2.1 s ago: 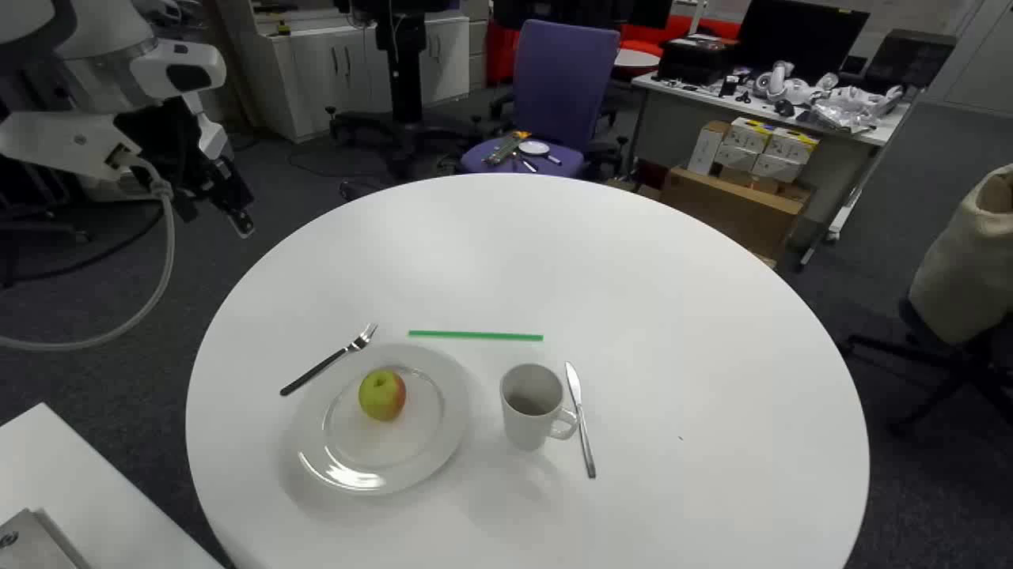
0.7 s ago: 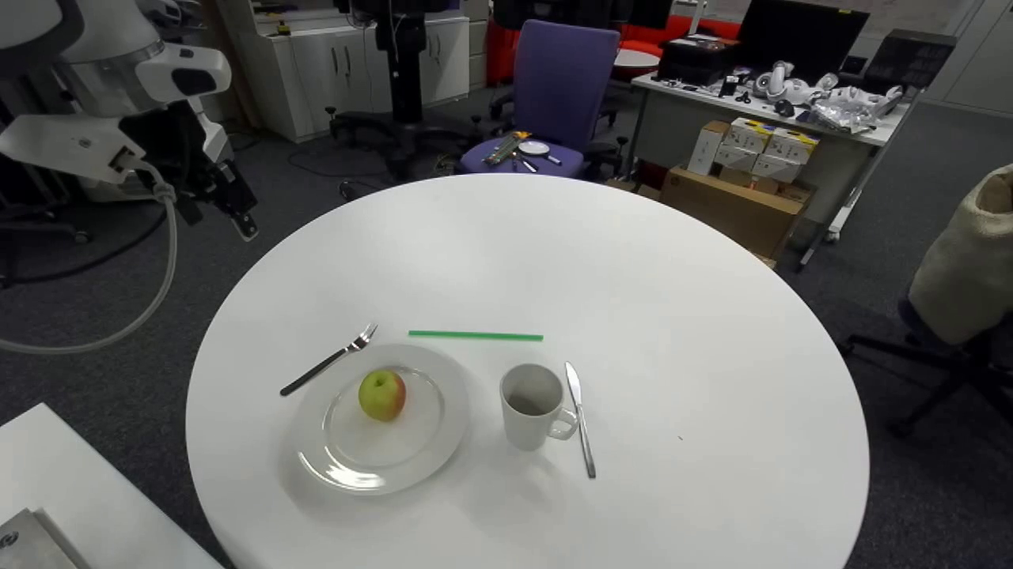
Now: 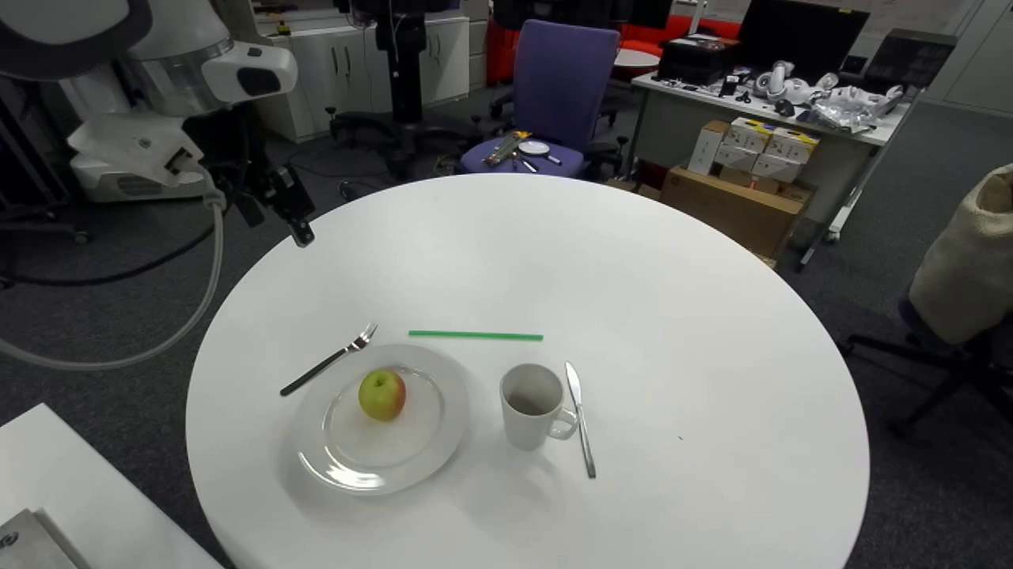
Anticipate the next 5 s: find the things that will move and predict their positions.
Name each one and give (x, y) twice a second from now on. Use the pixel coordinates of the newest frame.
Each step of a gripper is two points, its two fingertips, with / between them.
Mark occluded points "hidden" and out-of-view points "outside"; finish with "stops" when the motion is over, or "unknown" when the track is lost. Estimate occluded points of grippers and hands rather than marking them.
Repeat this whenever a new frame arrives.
gripper: (309, 242)/(262, 225) (373, 237)/(323, 222) (419, 239)/(358, 233) (420, 239)/(358, 234) (424, 236)/(364, 232) (483, 220)/(423, 214) (549, 237)/(486, 232) (570, 267)/(498, 264) (580, 284)/(505, 282) (577, 289)/(502, 286) (609, 336)/(533, 330)

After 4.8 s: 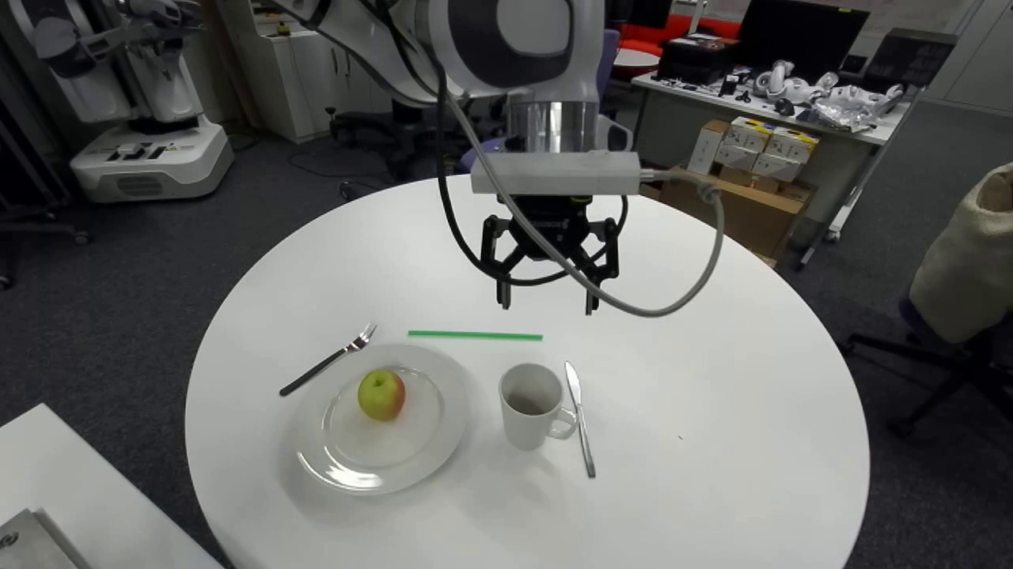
gripper: (588, 314)/(512, 310) (627, 359)/(556, 354) (615, 374)/(547, 372) (629, 381)/(561, 378) (633, 397)/(568, 398) (645, 420)/(578, 423) (634, 444)/(568, 442) (656, 457)/(588, 457) (660, 476)/(590, 475) (657, 469)/(588, 466) (656, 469)/(588, 466)

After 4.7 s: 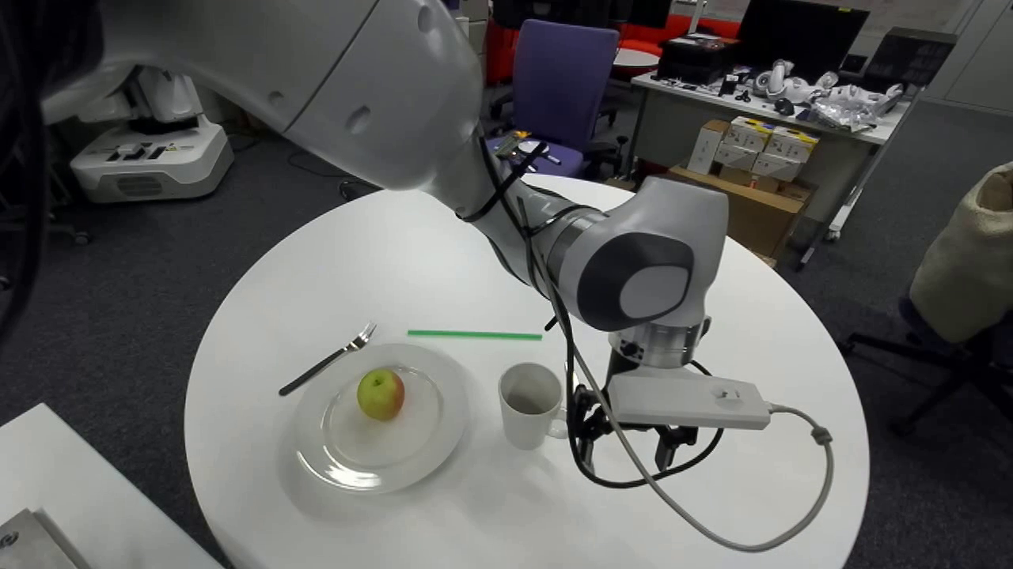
gripper: (657, 468)/(588, 465) (661, 474)/(593, 473) (698, 550)/(623, 551) (667, 529)/(599, 536) (633, 507)/(572, 512) (625, 499)/(566, 501) (634, 491)/(575, 492) (635, 483)/(575, 485) (629, 473)/(570, 476) (606, 478)/(574, 478) (589, 479)/(588, 479)

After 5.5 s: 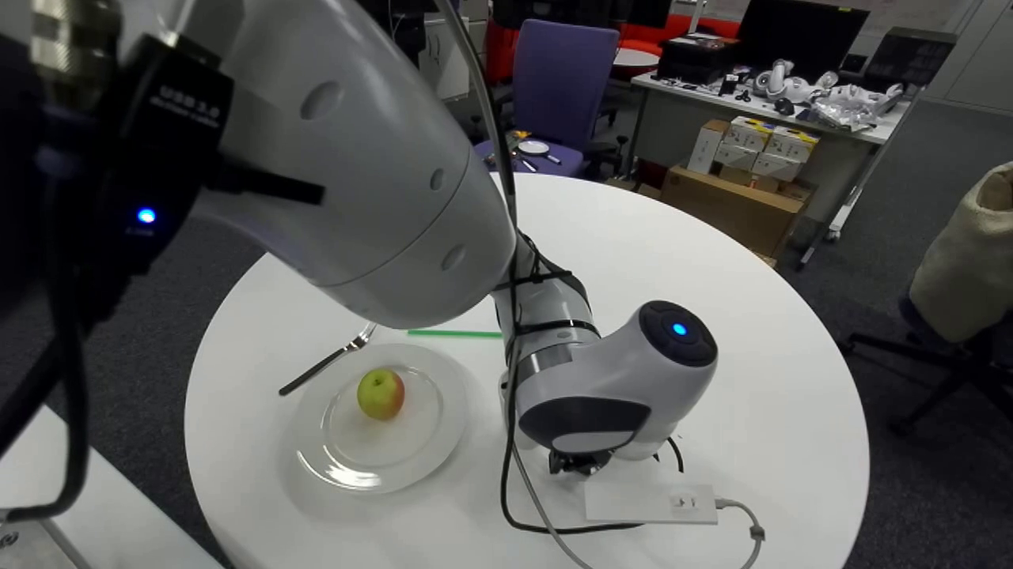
gripper: (600, 480)/(582, 480) (644, 472)/(589, 472) (638, 475)/(576, 479) (637, 471)/(581, 491) (626, 470)/(575, 499) (626, 482)/(579, 517) (621, 469)/(574, 503) (616, 465)/(570, 498) (610, 459)/(566, 492) (607, 463)/(584, 481) (602, 471)/(597, 475)

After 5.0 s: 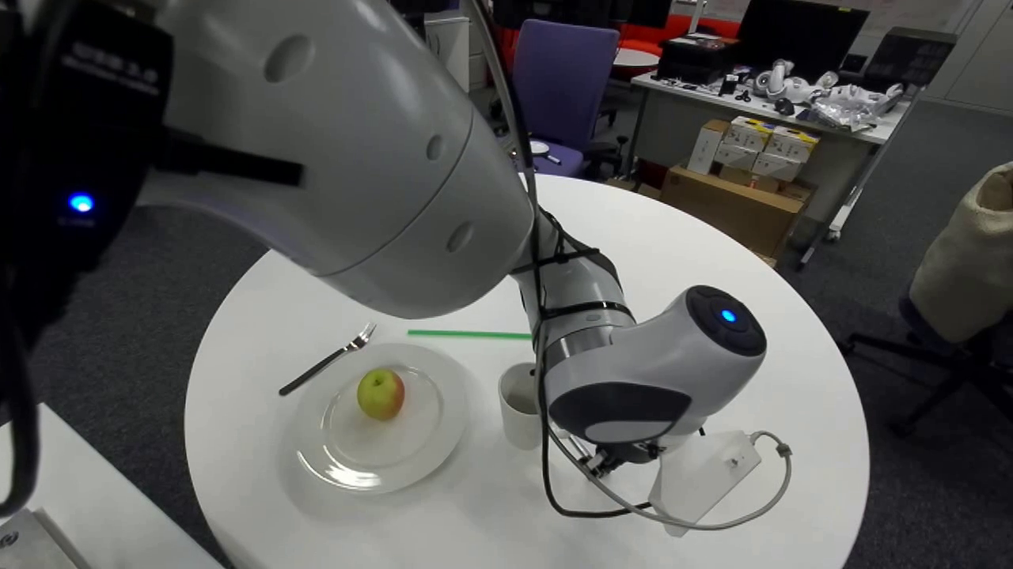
silver table knife: (582, 419) (587, 422) hidden hidden hidden hidden hidden hidden (668, 462) (670, 454) (653, 430)
gripper: (602, 471)/(597, 475) (608, 478)/(603, 482) (652, 514)/(645, 518) (661, 528)/(654, 529) (662, 529)/(654, 529) (680, 533)/(672, 533) (688, 531)/(679, 531) (705, 515)/(696, 515) (700, 510)/(691, 511) (703, 512)/(693, 513) (692, 503)/(681, 504)

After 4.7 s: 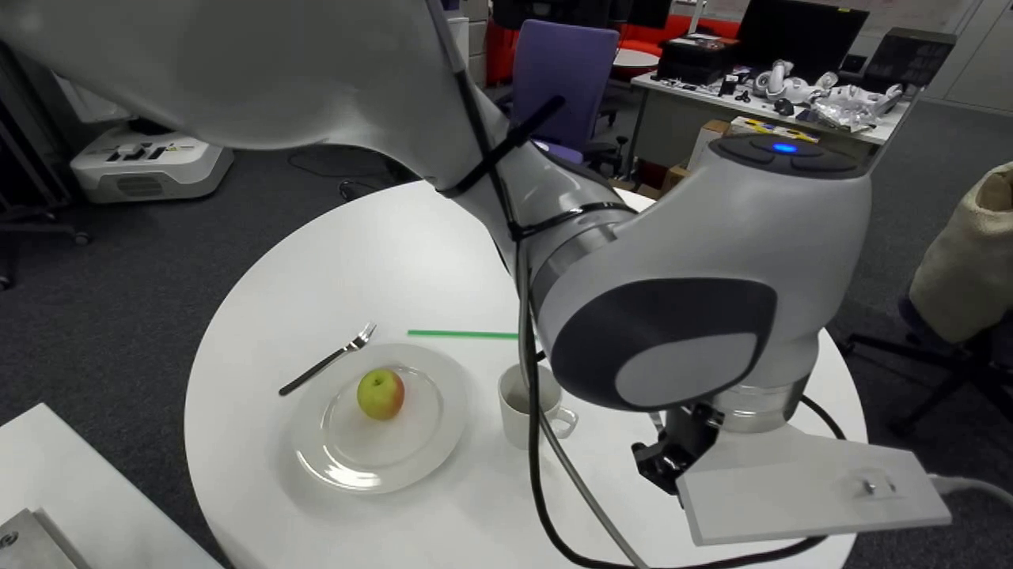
silver table knife: (668, 446) (638, 418) (592, 401) hidden hidden hidden hidden hidden hidden hidden hidden
gripper: (702, 508)/(692, 510) (679, 496)/(667, 497) (645, 480)/(634, 482) (608, 473)/(597, 476) (569, 471)/(558, 475) (543, 462)/(533, 466) (508, 455)/(499, 458) (482, 453)/(472, 454) (487, 454)/(478, 453) (477, 465)/(468, 463) (467, 471)/(458, 468)

